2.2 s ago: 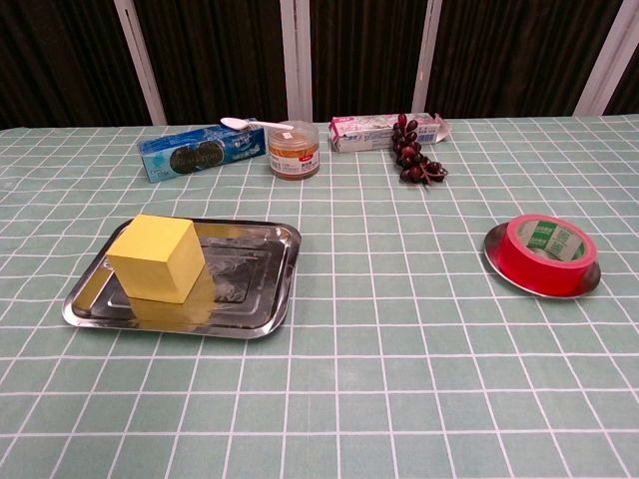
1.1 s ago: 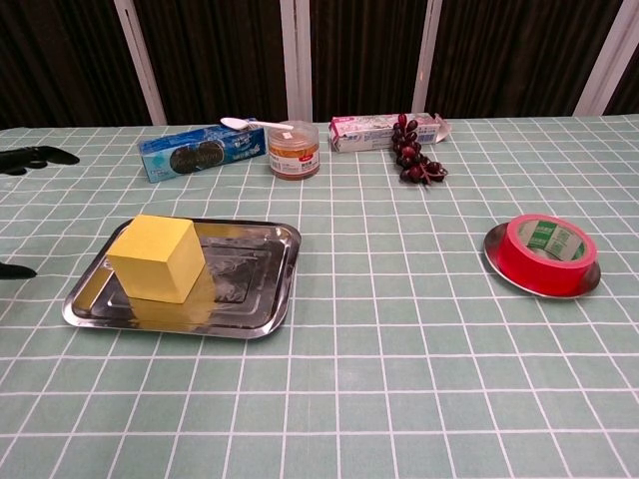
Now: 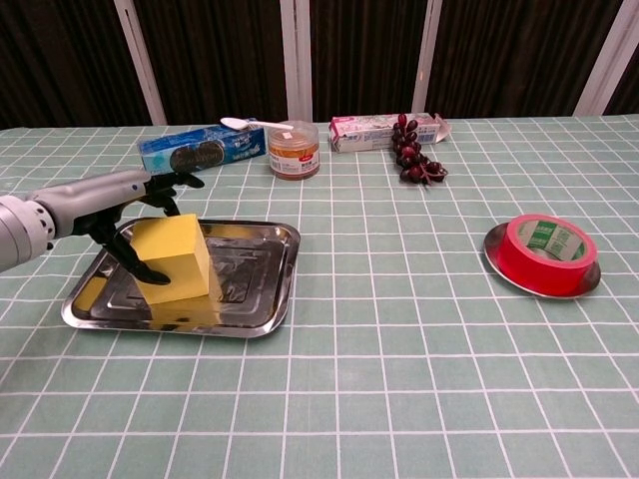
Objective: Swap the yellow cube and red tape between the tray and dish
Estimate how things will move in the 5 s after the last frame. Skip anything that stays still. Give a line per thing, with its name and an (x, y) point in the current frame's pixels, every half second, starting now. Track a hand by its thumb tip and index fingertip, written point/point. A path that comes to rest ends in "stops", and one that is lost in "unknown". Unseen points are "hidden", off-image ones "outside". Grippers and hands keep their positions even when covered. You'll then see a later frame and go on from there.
yellow cube: (171, 258) (192, 228) (307, 216) (347, 191) (349, 216) stops
left robot hand: (168, 280)/(203, 185) (189, 250)/(219, 150) (309, 238)/(332, 139) (351, 211)/(362, 117) (343, 225)/(357, 133) (211, 216)/(242, 110) outside outside outside outside outside
right robot hand: outside outside outside outside outside outside (635, 237)/(567, 161) (585, 250)/(522, 177) (546, 263)/(486, 195) (551, 274)/(489, 211) (564, 276)/(501, 214)

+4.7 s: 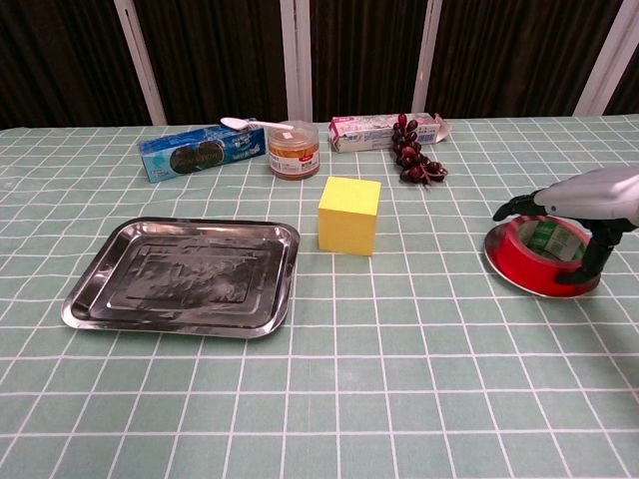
red tape roll: (546, 254) (551, 254) (576, 231) (612, 245) (522, 318) (409, 401) (361, 380) (380, 321) (396, 328) stops
left robot hand: outside outside outside (0, 274)/(23, 166) (0, 281)/(28, 171) (0, 288)/(14, 178) (0, 291)/(6, 182) outside (0, 297)/(7, 189) outside outside
right robot hand: (556, 279)/(494, 219) (569, 274)/(506, 211) (597, 252)/(533, 189) (632, 265)/(566, 196) (563, 362)/(453, 262) (455, 450)/(329, 342) (401, 418)/(286, 332) (414, 347)/(314, 275) (439, 338)/(319, 249) (380, 298)/(262, 215) (382, 249)/(292, 177)

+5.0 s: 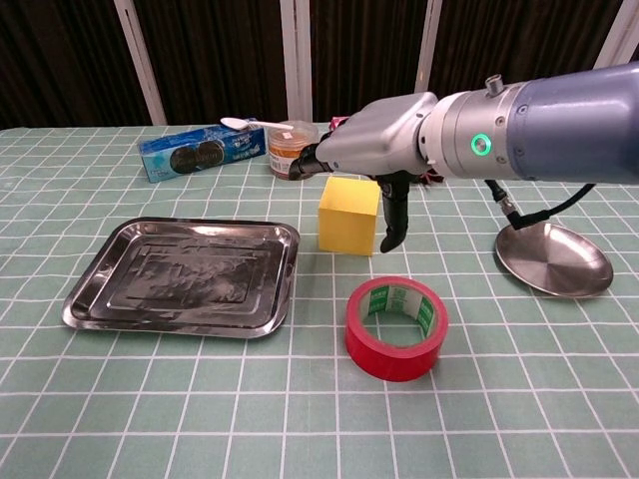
yellow cube: (349, 216) (349, 216) (351, 219) (372, 201) (451, 188) (550, 197) (588, 214) (574, 229) (546, 221) (545, 232) (546, 236)
left robot hand: outside outside outside outside (0, 311)/(3, 202) (0, 312)/(11, 202) (0, 311)/(26, 199) (0, 308)/(29, 197) (0, 308)/(16, 197) (0, 305)/(16, 194) (0, 298)/(37, 186)
right robot hand: (382, 249)/(292, 177) (391, 240)/(315, 179) (386, 240)/(323, 189) (396, 220)/(345, 177) (472, 206)/(425, 166) (574, 215)/(522, 175) (613, 232)/(557, 189) (601, 248)/(544, 203) (571, 241)/(518, 196) (578, 235)/(504, 172) (619, 176)/(532, 100)

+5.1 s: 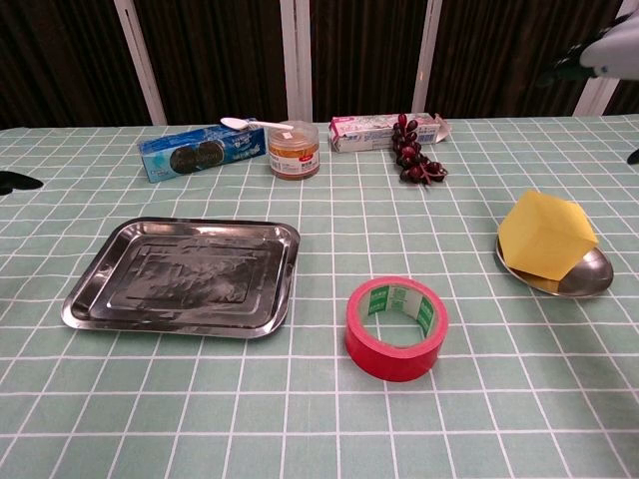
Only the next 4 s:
red tape roll: (396, 328) (396, 328) (402, 326) (408, 323) (409, 326) (406, 302) (268, 253) (167, 246) (163, 275)
left robot hand: (0, 296)/(42, 185) (123, 343)/(186, 224) (310, 393)/(371, 271) (371, 381)/(423, 265) (383, 371)/(426, 257) (382, 348)/(420, 227) (241, 301)/(288, 174) (145, 293)/(187, 172) (137, 299)/(173, 187)

